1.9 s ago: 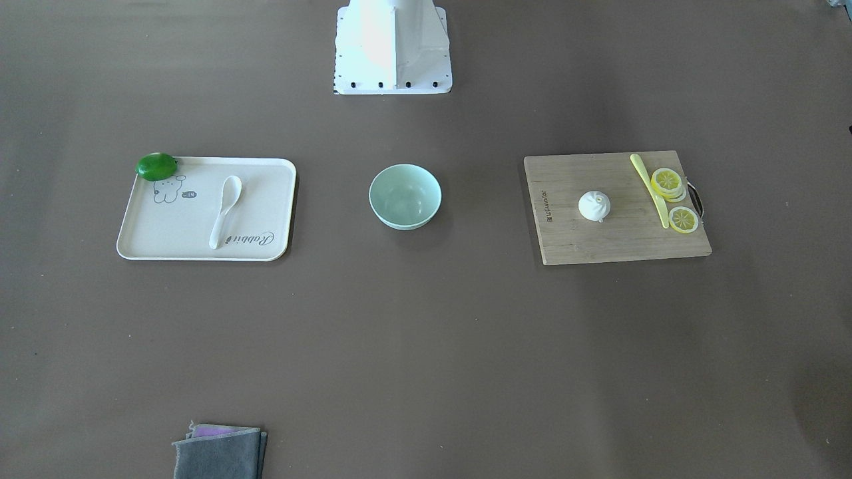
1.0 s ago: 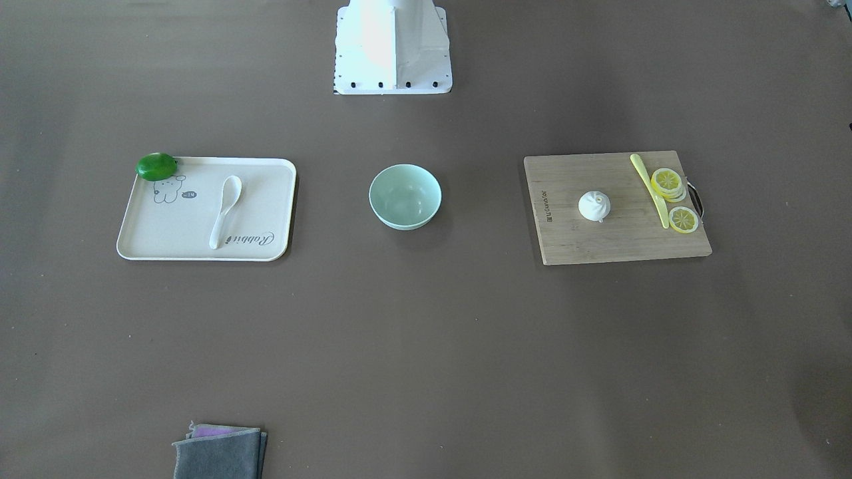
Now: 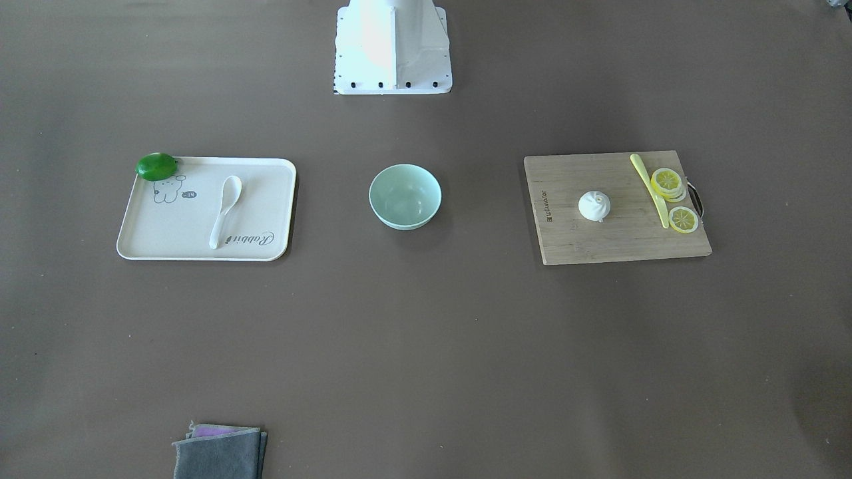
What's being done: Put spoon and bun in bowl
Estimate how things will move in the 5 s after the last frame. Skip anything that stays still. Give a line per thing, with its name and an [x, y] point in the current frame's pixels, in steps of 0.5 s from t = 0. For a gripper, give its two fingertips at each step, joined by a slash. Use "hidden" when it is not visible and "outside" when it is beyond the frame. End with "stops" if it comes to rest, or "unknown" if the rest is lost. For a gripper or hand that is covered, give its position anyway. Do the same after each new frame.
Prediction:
white ceramic spoon: [226, 210] [226, 210] [226, 210] [226, 210] [226, 210] [260, 208] [316, 204] [367, 201] [379, 205] [390, 208] [394, 209]
robot's left gripper: outside outside/[842, 156] outside/[833, 158] outside/[832, 158] outside/[832, 158] outside/[832, 157] outside/[832, 157] outside/[831, 157] outside/[830, 157] outside/[807, 160] [739, 196]/[694, 173]
robot's right gripper: outside [37, 201]/outside [159, 221]/[108, 219] [225, 219]/[182, 216] [234, 222]/[210, 221] [232, 224]/[222, 223] [293, 219]/[290, 219] [374, 206]/[370, 205] [394, 207]/[385, 205] [407, 185]/[359, 178] [325, 192]/[266, 191]

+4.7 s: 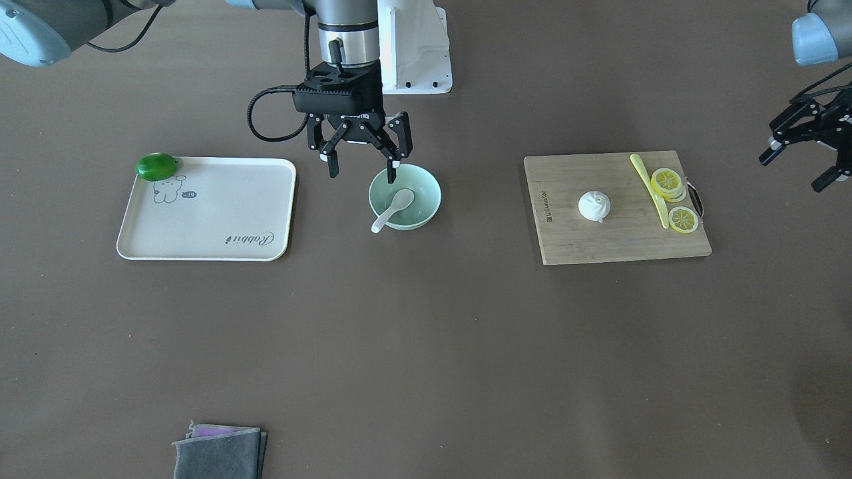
white steamed bun: [594, 205] [592, 205] [590, 206] [588, 206] [525, 198] [462, 192] [399, 187] [406, 188] stops
robot's left gripper: [818, 187]/[768, 163] [701, 202]/[657, 180] [626, 207]/[587, 191] [600, 210]/[584, 204] [538, 199]/[531, 196] [458, 183]/[452, 180] [428, 176]/[396, 160] [427, 169]/[386, 148] [482, 184]/[437, 168] [626, 193]/[574, 177] [787, 181]/[733, 174]
robot's right gripper: [389, 184]/[336, 179] [277, 199]/[215, 203] [132, 207]/[62, 219] [111, 206]/[39, 219] [83, 209]/[10, 221] [58, 207]/outside [51, 205]/outside [34, 204]/outside outside outside outside

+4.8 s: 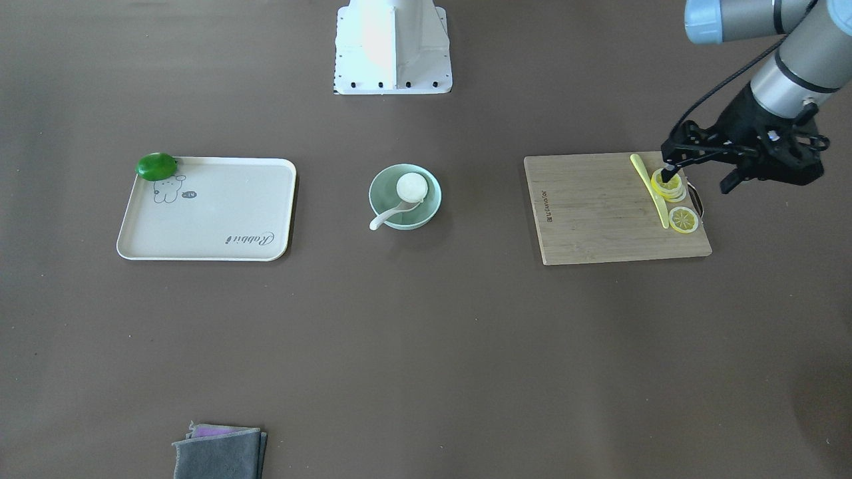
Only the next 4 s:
robot's left gripper: [732, 187]/[678, 177] outside/[814, 161] outside outside outside stops

